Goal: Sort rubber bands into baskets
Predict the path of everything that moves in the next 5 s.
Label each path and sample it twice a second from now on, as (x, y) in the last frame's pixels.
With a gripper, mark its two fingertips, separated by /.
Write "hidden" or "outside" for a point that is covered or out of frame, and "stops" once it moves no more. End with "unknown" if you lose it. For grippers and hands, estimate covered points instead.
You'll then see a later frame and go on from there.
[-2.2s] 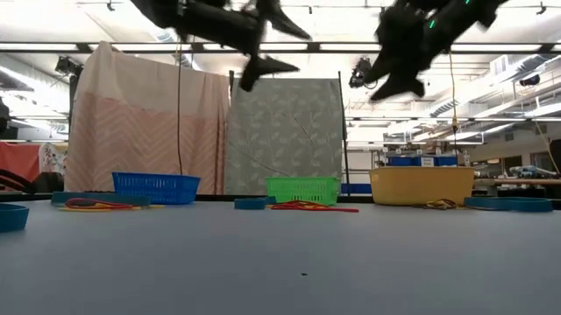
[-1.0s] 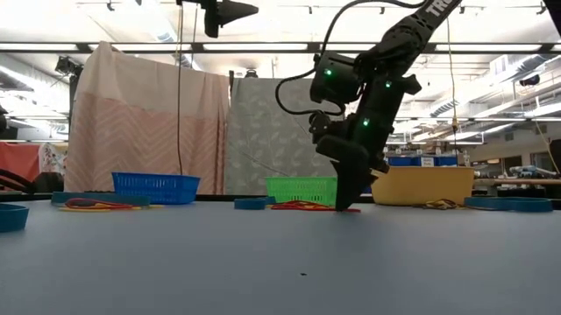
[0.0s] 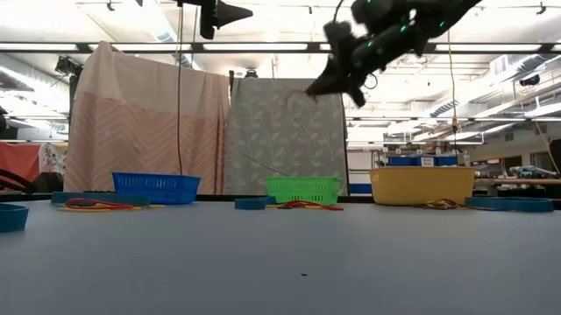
thin red rubber band: (298, 103) (302, 159) (304, 191) (304, 196) stops
thin red rubber band: hidden hidden hidden hidden hidden hidden hidden hidden hidden (519, 143) (366, 94)
robot's right gripper: (307, 95)/(307, 95) (306, 154)/(306, 154) (305, 155)/(313, 162) (336, 132)/(351, 146) (377, 153)/(399, 169) (478, 103)/(489, 132) outside outside outside (505, 84)/(506, 85) (385, 43)/(385, 43)

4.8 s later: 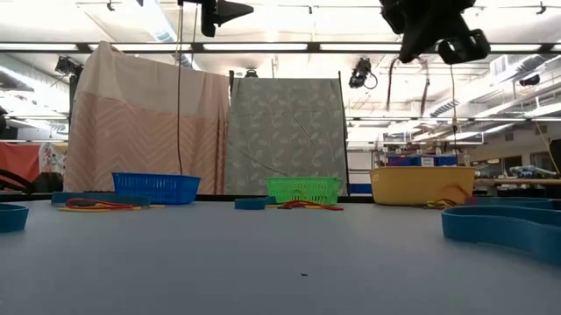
thin red rubber band: (408, 98) (302, 88) (288, 125) (302, 162) (307, 178) (307, 197) stops
robot's left gripper: (254, 9)/outside (254, 10)/outside (254, 9)/outside (254, 9)/outside (254, 9)/outside (254, 9)/outside (254, 24)/outside (126, 130)/(137, 118) (82, 183)/(100, 178) (78, 198)/(90, 198) (74, 207)/(81, 210)
robot's right gripper: (405, 59)/(405, 59) (325, 51)/(325, 51) (288, 96)/(288, 96) (292, 138)/(292, 138) (301, 147)/(306, 151) (302, 136)/(319, 152) (350, 115)/(362, 134) (370, 112)/(379, 125) (350, 107)/(361, 121) stops

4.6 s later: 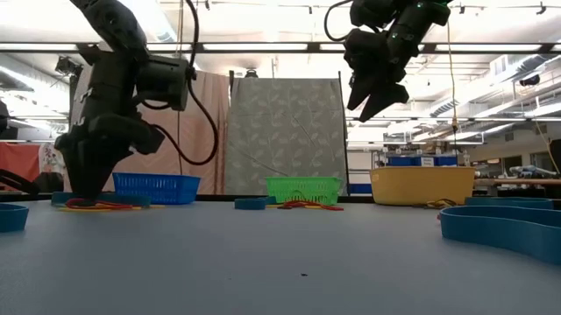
thin red rubber band: (99, 204) (103, 201) (128, 179) (222, 139) (311, 136) (305, 186) (303, 196) stops
robot's left gripper: (78, 200)/(88, 201) (75, 208)/(80, 210) (115, 167)/(115, 167) (269, 76)/(269, 76) (316, 117)/(317, 117) (305, 144)/(308, 144) (273, 147)/(282, 140) (221, 119)/(226, 105) (233, 73)/(241, 56) stops
robot's right gripper: (349, 109)/(361, 121) (349, 109)/(360, 121) (345, 96)/(355, 111) outside/(356, 16) outside/(368, 13) (352, 2)/(361, 21) outside/(359, 17) (358, 39)/(368, 58) (399, 153)/(412, 155) (469, 173)/(492, 170) (486, 192)/(497, 189)

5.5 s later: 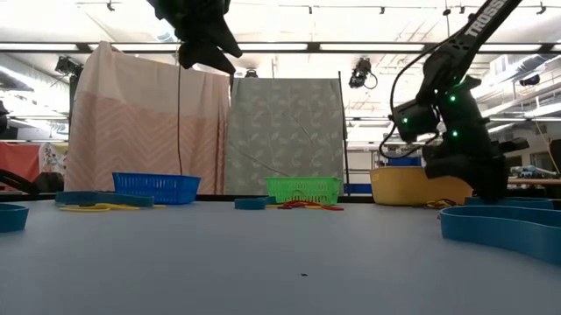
wide blue rubber band: (508, 204) (492, 178) (425, 98) (413, 93) (451, 128) (478, 185) (478, 207) (478, 207) (469, 200) (428, 161) (387, 107)
thin yellow rubber band: (449, 205) (452, 183) (425, 107) (411, 99) (442, 136) (462, 191) (458, 204) (458, 204) (453, 204) (430, 205) (419, 211)
robot's left gripper: (234, 72)/(241, 57) (234, 70)/(240, 55) (249, 28)/(255, 13) (244, 15)/(250, 0) stops
robot's right gripper: (494, 207)/(504, 204) (491, 173)/(492, 173) (415, 65)/(415, 65) (400, 64)/(400, 64) (454, 87)/(454, 87) (469, 146)/(474, 148) (433, 140)/(454, 150) (435, 194)/(456, 197) (436, 215)/(446, 215) (408, 120)/(409, 121) (390, 72)/(390, 72)

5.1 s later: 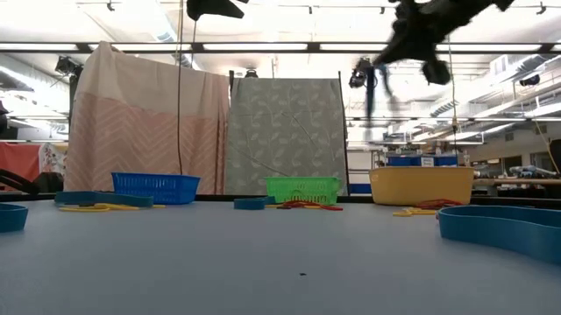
wide blue rubber band: (379, 96) (274, 94) (266, 82) (273, 68) (269, 45) (276, 47) (276, 50) (271, 47) stops
robot's left gripper: (243, 17)/(249, 3) (219, 52)/(226, 40) (234, 87)/(243, 72) (257, 75)/(264, 59) (274, 72)/(282, 57) (275, 70)/(275, 70) (270, 75)/(272, 72) (252, 84)/(256, 73) (263, 72)/(269, 54) (268, 67)/(273, 48) (272, 69)/(276, 56)
robot's right gripper: (372, 66)/(372, 66) (279, 60)/(279, 60) (271, 43)/(271, 44) (273, 29)/(273, 29) (272, 10)/(272, 10) (272, 7)/(272, 8) stops

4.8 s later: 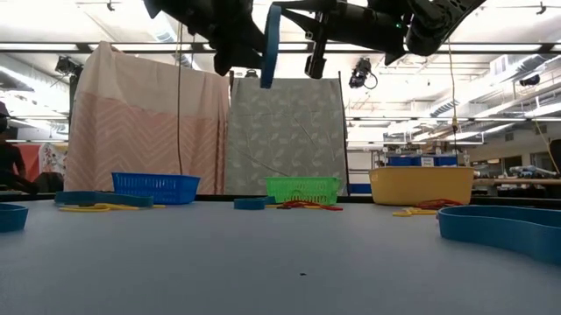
wide blue rubber band: (271, 46) (273, 42) (273, 38) (271, 38) (248, 48) (206, 82) (172, 126) (158, 159) (162, 174) (160, 191) (160, 194)
robot's left gripper: (270, 67)/(275, 53) (277, 72)/(280, 65) (279, 68)/(279, 68) (268, 82)/(268, 82) (238, 87)/(238, 87) (213, 73)/(213, 73) (179, 118)/(179, 118) (158, 151)/(158, 151) (156, 161)/(159, 162) (152, 153)/(166, 156) (200, 134)/(213, 125)
robot's right gripper: (272, 4)/(272, 6) outside outside outside outside (283, 19)/(280, 53) (284, 19)/(280, 53) (282, 12)/(278, 48) (280, 12)/(277, 48) (280, 9)/(276, 46) (284, 3)/(279, 40)

